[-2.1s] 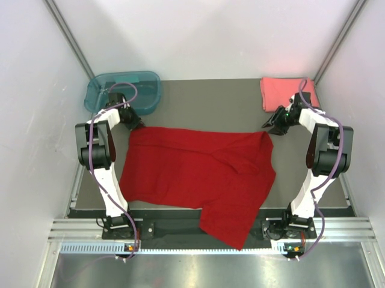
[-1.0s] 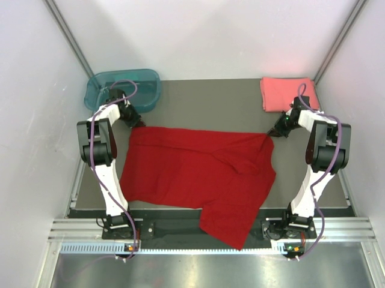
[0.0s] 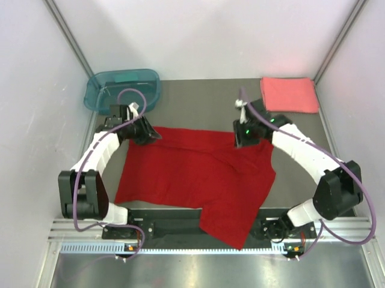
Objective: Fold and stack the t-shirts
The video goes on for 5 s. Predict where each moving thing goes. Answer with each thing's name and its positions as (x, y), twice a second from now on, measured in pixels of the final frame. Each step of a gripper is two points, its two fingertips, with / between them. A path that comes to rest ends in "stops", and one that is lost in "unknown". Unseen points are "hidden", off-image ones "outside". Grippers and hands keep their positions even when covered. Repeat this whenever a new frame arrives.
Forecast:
robot's left gripper: (155, 140)/(160, 137) (146, 150)/(161, 143) (144, 152)/(160, 145) (144, 152)/(160, 146) (144, 153)/(160, 146) (145, 154)/(161, 147) (147, 155)/(162, 148) stops
robot's right gripper: (236, 146)/(243, 145) (226, 170)/(228, 169) (228, 162)/(230, 161) (234, 156)/(235, 156) (237, 144)/(237, 144) (230, 153)/(234, 151) (230, 160)/(233, 158) (231, 153)/(231, 153) (233, 143)/(234, 143) (229, 145)/(234, 142) (229, 147)/(233, 145)

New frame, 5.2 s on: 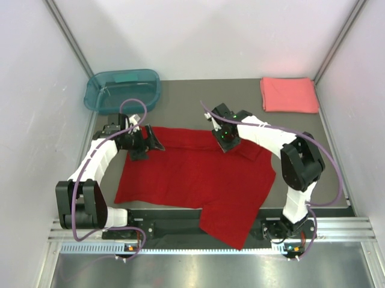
robot's left gripper: (149, 157)/(163, 149) (149, 158)/(164, 149) (149, 158)/(164, 149) (149, 158)/(164, 150) (150, 159)/(164, 151) (151, 160)/(165, 152) (154, 159)/(167, 151) (176, 150)/(189, 146) (163, 136)/(173, 129) (149, 138)/(159, 129) (147, 139)/(156, 131)
robot's right gripper: (226, 151)/(230, 148) (227, 152)/(231, 149) (230, 151)/(230, 150) (228, 153)/(228, 153) (221, 161)/(221, 161) (217, 166)/(217, 166) (224, 157)/(228, 157) (260, 130)/(265, 134) (262, 133)/(266, 137) (268, 135)/(268, 135) (270, 136)/(276, 140)

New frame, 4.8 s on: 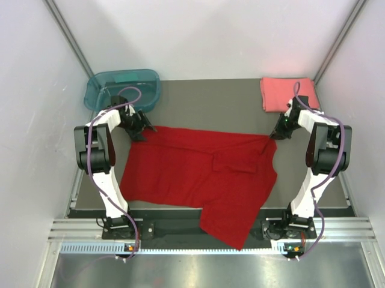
robot's left gripper: (147, 139)/(156, 131) (162, 143)/(174, 137) (182, 151)/(194, 146) (183, 151)/(195, 147) (183, 153)/(195, 149) (194, 159)/(206, 156) (211, 166)/(217, 165) (212, 167)/(216, 166) (213, 167)/(217, 166) (216, 168)/(216, 168) (214, 169)/(214, 169)
robot's right gripper: (271, 138)/(272, 138) (260, 142)/(270, 146) (247, 167)/(257, 172) (243, 165)/(250, 168) (244, 168)/(245, 169) (253, 168)/(258, 172) (248, 171)/(253, 173) (247, 176)/(253, 178) (246, 177)/(251, 178) (248, 178)/(248, 179) (249, 178)/(249, 178)

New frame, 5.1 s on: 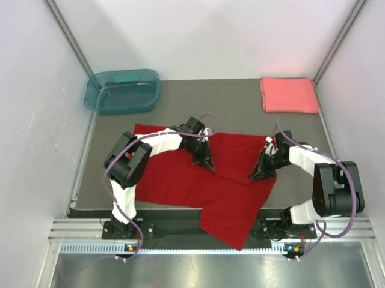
red t-shirt: (203, 174) (203, 174) (203, 174) (203, 174) (204, 172) (208, 168) (212, 163) stops
robot's left gripper: (214, 169)/(214, 169) (208, 172)/(214, 171) (175, 132)/(183, 129) (157, 129)/(164, 124) (150, 133)/(157, 127) (139, 135)/(148, 127) (134, 132)/(143, 126) (130, 130)/(141, 123) (138, 135)/(151, 130) (138, 132)/(147, 130) (141, 132)/(142, 131)
robot's right gripper: (249, 179)/(249, 179) (252, 176)/(256, 179) (262, 138)/(269, 142) (266, 136)/(272, 139) (269, 137)/(270, 138) (270, 121)/(270, 121) (270, 115)/(270, 115) (271, 111)/(277, 113) (271, 113)/(279, 116) (266, 117)/(274, 120) (267, 114)/(274, 117)

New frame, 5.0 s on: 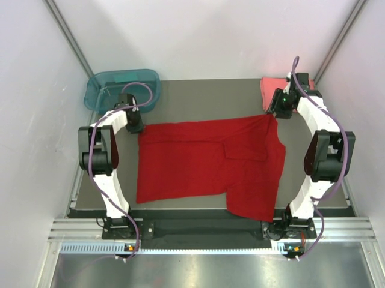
robot's left gripper: (141, 132)/(143, 131) (140, 126)/(140, 126) (134, 132)/(143, 129) (134, 140)/(150, 130) (141, 156)/(153, 145) (135, 159)/(148, 144) (126, 178)/(137, 163) (125, 194)/(134, 180) (137, 203)/(143, 195) (135, 202)/(140, 194) (136, 198)/(136, 198)
robot's right gripper: (267, 114)/(275, 117) (250, 124)/(259, 126) (263, 153)/(271, 156) (273, 185)/(280, 190) (270, 193)/(276, 197) (273, 192)/(278, 196) (275, 194)/(276, 195) (273, 193)/(273, 193) stops

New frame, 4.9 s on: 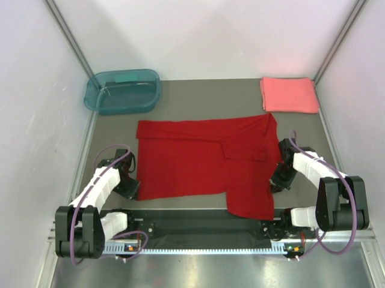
red t-shirt: (212, 161) (212, 160) (213, 151) (213, 146) (213, 144) stops
robot's left gripper: (136, 198)/(136, 198) (133, 189)/(133, 189) (130, 171)/(130, 171) (133, 154)/(133, 154) (136, 142)/(136, 142) (138, 141)/(138, 141) (139, 139)/(139, 139) (129, 137)/(141, 132) (146, 147)/(153, 143) (148, 157)/(153, 154) (148, 160)/(152, 158)
robot's right gripper: (272, 192)/(272, 192) (273, 187)/(273, 187) (277, 164)/(277, 164) (279, 153)/(279, 153) (277, 144)/(277, 144) (273, 140)/(273, 140) (272, 139)/(272, 139) (274, 135)/(278, 137) (265, 139)/(275, 143) (245, 165)/(250, 168) (273, 160)/(278, 164)

